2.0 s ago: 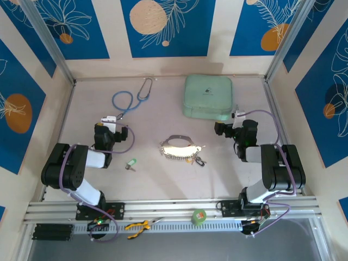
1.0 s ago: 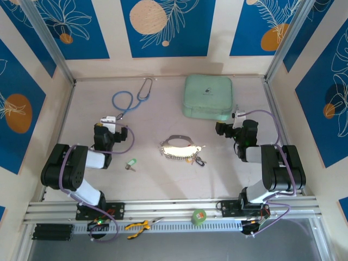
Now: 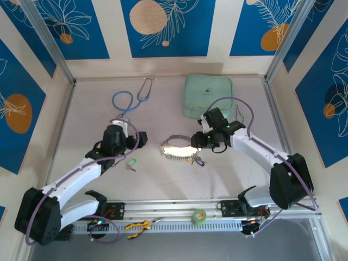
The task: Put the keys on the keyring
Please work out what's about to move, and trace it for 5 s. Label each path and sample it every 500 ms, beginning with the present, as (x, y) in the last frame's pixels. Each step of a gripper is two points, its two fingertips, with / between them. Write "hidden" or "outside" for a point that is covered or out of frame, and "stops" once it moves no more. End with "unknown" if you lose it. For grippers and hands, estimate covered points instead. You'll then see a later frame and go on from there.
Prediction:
metal keyring holder with tagged keys: (180, 149) (180, 149) (180, 149) (180, 148) (180, 146) (180, 146) (180, 146) (180, 146) (178, 145) (172, 141) (171, 141)
robot's left gripper: (128, 135)/(144, 134) (145, 156)/(160, 155) (144, 156)/(159, 155) (142, 156)/(158, 155) (144, 153)/(160, 154) (147, 151)/(163, 154) (148, 150)/(164, 152) (149, 148)/(164, 151) (153, 143)/(167, 151) (165, 146)/(172, 164) (165, 148)/(169, 156)
robot's right gripper: (194, 144)/(201, 144) (190, 157)/(196, 155) (192, 157)/(198, 154) (196, 154)/(200, 152) (197, 150)/(201, 149) (194, 149)/(200, 147) (196, 146)/(202, 144) (196, 145)/(200, 144) (195, 143)/(195, 143) (185, 138)/(185, 138) (182, 139)/(182, 139)

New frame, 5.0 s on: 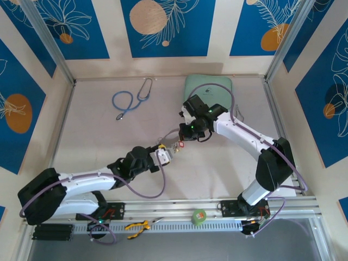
metal keyring holder with tagged keys: (171, 141) (170, 142) (169, 142) (169, 142) (169, 142) (169, 142) (169, 142) (169, 142) (171, 147) (171, 152) (170, 152)
robot's left gripper: (165, 148)/(169, 156) (163, 151)/(165, 154) (162, 148)/(165, 151) (165, 146)/(167, 151) (164, 147)/(165, 151) (165, 146)/(166, 150) (164, 147)/(165, 149) (165, 148)/(166, 148) (165, 141)/(165, 142) (159, 146)/(159, 147) (144, 155)/(150, 154)
robot's right gripper: (182, 139)/(182, 139) (180, 142)/(180, 142) (179, 142)/(179, 142) (178, 142)/(178, 142) (178, 142)/(178, 142) (177, 142)/(177, 142) (177, 142)/(177, 142) (177, 142)/(177, 142) (182, 131)/(189, 131) (188, 135)/(194, 133) (177, 144)/(181, 141)

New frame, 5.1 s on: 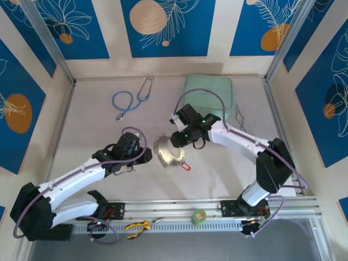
metal keyring holder with tagged keys: (170, 152) (170, 152) (170, 152) (170, 152) (170, 151) (170, 150) (169, 148) (159, 132) (165, 151) (164, 155) (165, 156)
robot's left gripper: (143, 155)/(150, 154) (141, 150)/(147, 149) (140, 149)/(146, 148) (140, 149)/(146, 148) (140, 149)/(145, 147) (139, 148)/(145, 147) (135, 143)/(141, 142) (139, 129)/(144, 132) (151, 137)/(152, 139) (159, 147)/(160, 151) (162, 148)/(163, 152)
robot's right gripper: (175, 142)/(180, 140) (165, 135)/(170, 134) (165, 135)/(169, 134) (166, 136)/(168, 135) (166, 134)/(167, 133) (165, 132)/(166, 132) (164, 128)/(164, 128) (164, 128)/(164, 128) (163, 138)/(163, 138) (165, 145)/(165, 145) (163, 149)/(163, 149)

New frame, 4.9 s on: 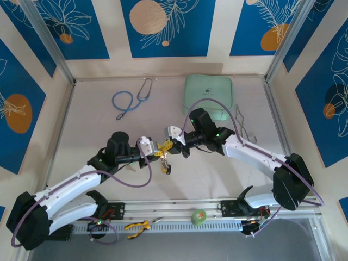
metal keyring holder with tagged keys: (165, 156) (165, 157) (164, 157) (163, 158) (163, 158) (163, 158) (163, 157) (161, 152) (159, 148) (159, 141) (163, 151)
robot's left gripper: (162, 148)/(163, 152) (163, 151)/(163, 151) (161, 152)/(161, 152) (161, 151)/(161, 152) (161, 151)/(161, 152) (160, 152)/(161, 152) (160, 151)/(161, 154) (160, 152)/(160, 153) (155, 135)/(155, 136) (159, 130)/(159, 130) (163, 146)/(163, 146)
robot's right gripper: (163, 149)/(163, 149) (163, 150)/(163, 150) (170, 148)/(170, 143) (166, 155)/(166, 151) (165, 153)/(165, 149) (164, 154)/(164, 151) (164, 152)/(164, 152) (163, 153)/(163, 150) (163, 158)/(163, 155) (158, 151)/(158, 149) (165, 143)/(166, 140)

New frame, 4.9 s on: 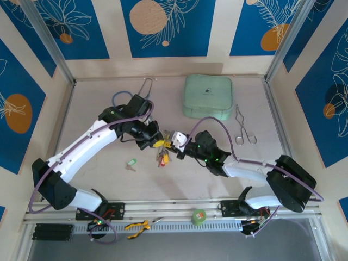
metal keyring holder with tagged keys: (164, 148) (162, 162) (162, 161) (163, 161) (163, 161) (162, 162) (161, 162) (163, 162) (164, 162) stops
robot's left gripper: (162, 143)/(163, 143) (163, 149)/(163, 149) (163, 150)/(163, 150) (164, 151)/(164, 150) (152, 144)/(157, 130) (140, 129)/(148, 135) (158, 144)/(160, 153) (161, 149)/(161, 153) (163, 151)/(163, 151) stops
robot's right gripper: (165, 141)/(166, 139) (164, 153)/(165, 149) (163, 152)/(164, 148) (163, 150)/(163, 149) (164, 149)/(164, 148) (166, 148)/(166, 148) (166, 149)/(166, 149) (165, 151)/(165, 151) (165, 152)/(166, 149) (167, 151)/(167, 151) (165, 152)/(165, 152)

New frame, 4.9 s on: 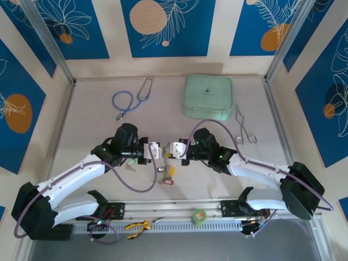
metal keyring holder with tagged keys: (166, 164) (165, 163) (165, 162) (164, 159) (159, 151) (151, 139) (147, 135) stops
robot's left gripper: (163, 150)/(163, 153) (163, 152)/(163, 152) (162, 149)/(162, 149) (161, 144)/(161, 145) (147, 131)/(147, 131) (132, 129)/(133, 129) (131, 125)/(131, 125) stops
robot's right gripper: (166, 152)/(166, 152) (167, 152)/(167, 149) (170, 153)/(171, 150) (172, 148)/(172, 146) (170, 136)/(171, 135) (143, 172)/(144, 169) (130, 171)/(132, 167) (126, 167)/(129, 163) (125, 163)/(125, 163) (145, 166)/(145, 166) (138, 165)/(141, 162)

